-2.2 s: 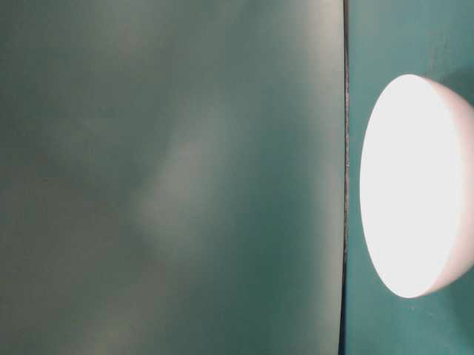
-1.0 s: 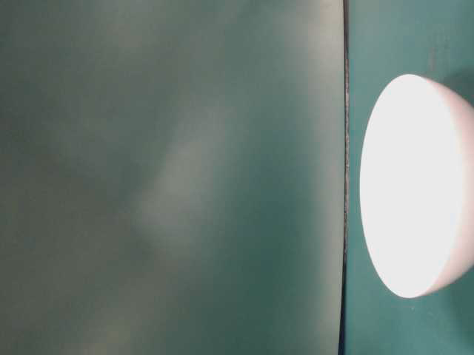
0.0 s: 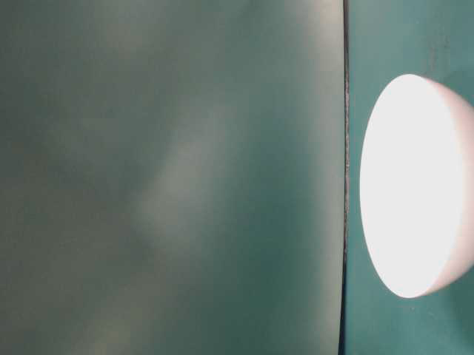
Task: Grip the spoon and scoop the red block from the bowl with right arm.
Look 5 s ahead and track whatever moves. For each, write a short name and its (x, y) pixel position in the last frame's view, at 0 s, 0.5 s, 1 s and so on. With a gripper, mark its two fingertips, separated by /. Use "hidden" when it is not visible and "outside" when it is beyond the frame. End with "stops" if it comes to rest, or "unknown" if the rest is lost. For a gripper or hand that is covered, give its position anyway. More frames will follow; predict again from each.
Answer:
red plastic spoon: hidden hidden hidden hidden (441, 33) (298, 55) (299, 77) (332, 98) (368, 101) (397, 102) (403, 117)
small red-orange block: hidden hidden hidden hidden hidden hidden hidden (462, 181) (462, 181) (462, 182) (452, 195)
black robot gripper: outside outside outside outside outside outside outside (293, 62)/(301, 58) (331, 74)/(339, 67) (366, 81)/(372, 74) (376, 95)/(381, 89)

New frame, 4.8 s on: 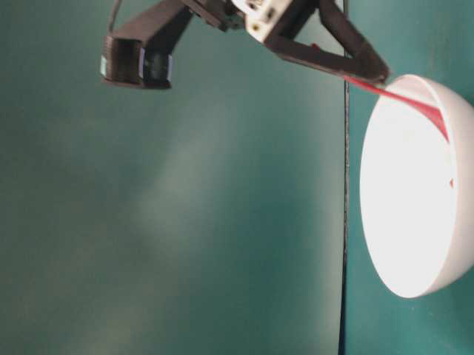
red plastic spoon: (407, 103) (397, 136) (394, 154) (392, 167) (390, 181) (366, 180) (341, 179) (306, 173) (219, 144) (105, 119) (80, 112)
small red-orange block: (461, 184) (439, 211) (441, 231) (439, 245) (436, 258) (407, 257) (377, 255) (335, 248) (234, 213) (106, 188) (80, 179)
black robot gripper: (382, 82)/(387, 75) (369, 113)/(372, 107) (363, 130)/(367, 124) (362, 146)/(366, 140) (361, 162)/(366, 156) (337, 159)/(342, 153) (312, 155)/(318, 150) (278, 146)/(285, 141) (198, 109)/(208, 105) (87, 82)/(103, 79) (60, 68)/(77, 66)

